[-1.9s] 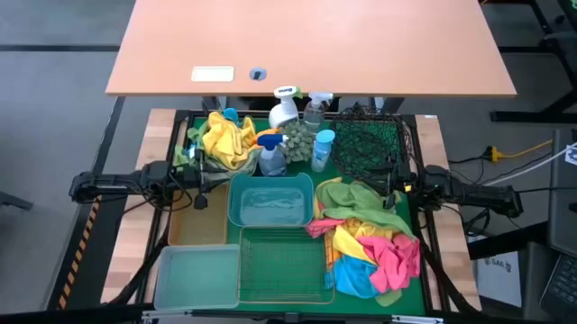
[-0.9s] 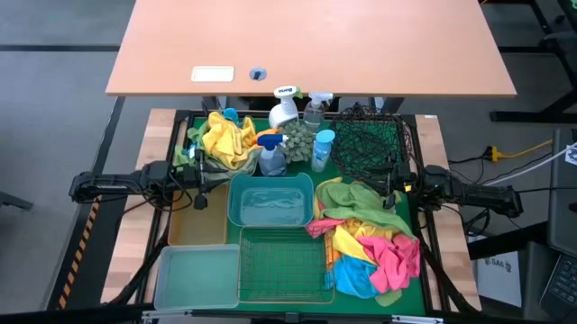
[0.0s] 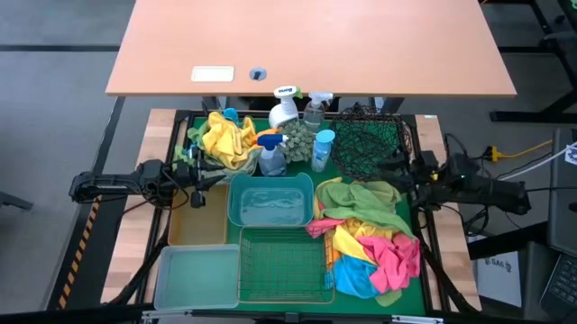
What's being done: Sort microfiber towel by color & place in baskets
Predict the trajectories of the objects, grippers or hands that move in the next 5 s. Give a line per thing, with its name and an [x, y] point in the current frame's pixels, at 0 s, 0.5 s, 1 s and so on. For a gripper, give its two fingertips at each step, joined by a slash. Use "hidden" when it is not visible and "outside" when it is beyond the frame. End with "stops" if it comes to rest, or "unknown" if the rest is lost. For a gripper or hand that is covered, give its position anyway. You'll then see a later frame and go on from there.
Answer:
green microfiber towel: [362, 207] [362, 207] [362, 207] [362, 207] [362, 207] [359, 203] [356, 182] [360, 143] [370, 130] [372, 130] [368, 136]
robot's left gripper: [225, 169]/[226, 176] [225, 169]/[226, 176] [225, 169]/[226, 176] [226, 169]/[226, 176] [226, 169]/[226, 176] [226, 171]/[226, 178] [226, 171]/[226, 178] [226, 171]/[225, 178] [223, 168]/[222, 175] [212, 149]/[213, 155] [208, 138]/[210, 146]
robot's right gripper: [379, 177]/[375, 166] [361, 203]/[356, 193] [355, 220]/[351, 210] [356, 220]/[353, 208] [353, 218]/[352, 212] [354, 206]/[354, 205] [360, 164]/[360, 164] [374, 109]/[374, 108] [385, 97]/[385, 97] [380, 104]/[381, 103] [375, 107]/[382, 96]

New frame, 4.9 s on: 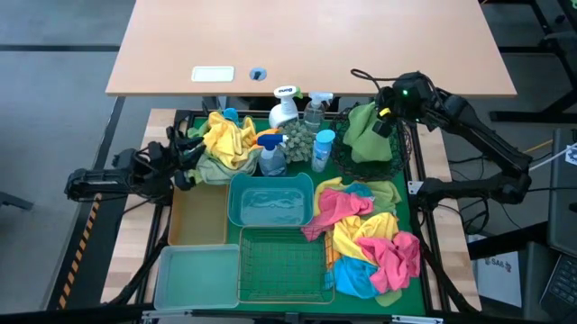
green microfiber towel: [368, 134] [370, 144] [366, 155] [362, 155] stops
yellow microfiber towel: [225, 146] [225, 146] [225, 146] [225, 146] [226, 146] [227, 145] [229, 140] [232, 140] [240, 165] [260, 183] [275, 192]
robot's left gripper: [205, 139]/[207, 146] [228, 146]/[230, 153] [228, 145]/[230, 152] [227, 143]/[229, 150] [226, 148]/[228, 155] [231, 150]/[232, 153] [237, 136]/[237, 136] [226, 112]/[226, 112] [231, 138]/[231, 138] [264, 156]/[264, 156] [268, 172]/[268, 173]
robot's right gripper: [375, 107]/[381, 97] [382, 122]/[389, 112] [383, 136]/[390, 127] stops

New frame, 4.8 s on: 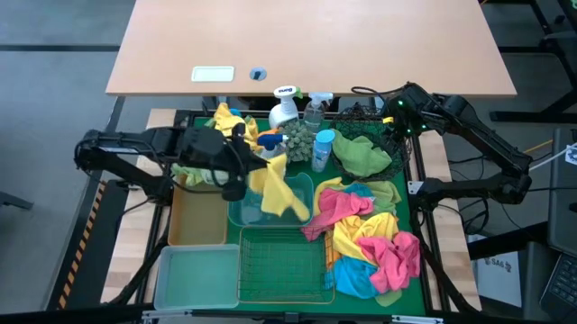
yellow microfiber towel: [277, 189] [273, 196] [268, 202] stops
yellow microfiber towel: [235, 129] [235, 129] [235, 129] [235, 129] [235, 129] [235, 129] [235, 129] [238, 126] [243, 125] [249, 138] [260, 173]
robot's left gripper: [270, 166]/[270, 166] [266, 172]/[266, 176] [251, 174]/[252, 184] [250, 164]/[252, 177] [238, 136]/[242, 148] [241, 133]/[243, 144] [237, 132]/[239, 142] [242, 130]/[242, 131] [244, 113]/[245, 113] [236, 110]/[236, 111] [254, 154]/[254, 154]

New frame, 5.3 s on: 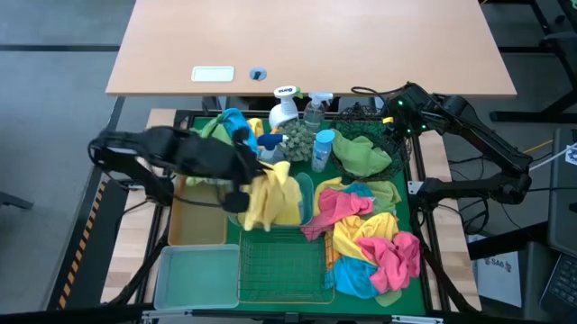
green microfiber towel: [212, 139] [212, 139] [212, 139] [212, 139] [212, 139] [212, 139] [212, 139] [213, 139] [219, 135] [234, 125] [255, 111]
robot's left gripper: [273, 173]/[273, 173] [287, 187]/[287, 187] [289, 192]/[288, 197] [284, 182]/[283, 194] [240, 147]/[242, 158] [210, 141]/[213, 151] [202, 144]/[205, 153] [205, 150]/[206, 151] [219, 137]/[219, 137] [222, 101]/[222, 101] [233, 49]/[233, 49]
robot's right gripper: [383, 136]/[390, 127] [383, 136]/[390, 127] [383, 136]/[390, 127] [383, 136]/[390, 127] [383, 136]/[390, 127] [383, 136]/[390, 127] [383, 136]/[390, 127] [383, 136]/[390, 127] [370, 128]/[376, 118] [347, 111]/[350, 100] [344, 96]/[348, 84]

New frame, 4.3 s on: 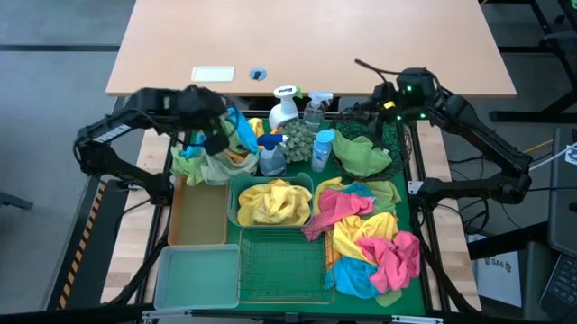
green microfiber towel: [225, 131] [247, 116] [268, 102] [286, 96] [300, 103] [330, 97] [363, 87] [389, 99] [374, 122] [360, 146] [360, 146]
robot's left gripper: [221, 118]/[221, 118] [227, 66]/[227, 66] [248, 33]/[248, 33] [293, 45]/[293, 45] [317, 67]/[317, 67] [316, 64]/[317, 68] [311, 59]/[316, 71] [313, 75]/[317, 86] [303, 87]/[306, 97] [248, 119]/[250, 128] [232, 144]/[234, 151]
robot's right gripper: [352, 118]/[356, 108] [345, 105]/[348, 93] [344, 89]/[347, 75] [318, 100]/[319, 85] [303, 105]/[304, 91] [308, 96]/[309, 95] [365, 73]/[365, 72] [393, 91]/[393, 91] [385, 107]/[387, 105] [379, 113]/[388, 103] [381, 119]/[390, 108]

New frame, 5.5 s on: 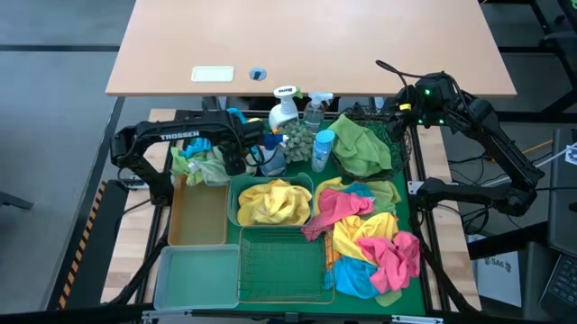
green microfiber towel: [230, 141] [230, 141] [232, 142] [236, 135] [238, 117] [258, 94] [289, 100] [311, 111] [314, 121] [315, 120] [331, 106]
robot's left gripper: [230, 147]/[232, 154] [230, 145]/[231, 151] [225, 147]/[225, 147] [226, 129]/[226, 129] [230, 82]/[230, 82] [245, 46]/[245, 46] [291, 43]/[291, 43] [336, 66]/[336, 66] [344, 82]/[344, 82] [344, 85]/[344, 87] [317, 71]/[321, 80]
robot's right gripper: [381, 119]/[390, 108] [381, 119]/[390, 108] [381, 119]/[390, 108] [379, 121]/[388, 110] [377, 124]/[385, 113] [377, 123]/[384, 113] [365, 114]/[369, 101] [355, 108]/[355, 93] [328, 115]/[329, 97] [324, 107]/[324, 105] [355, 86]/[356, 85]

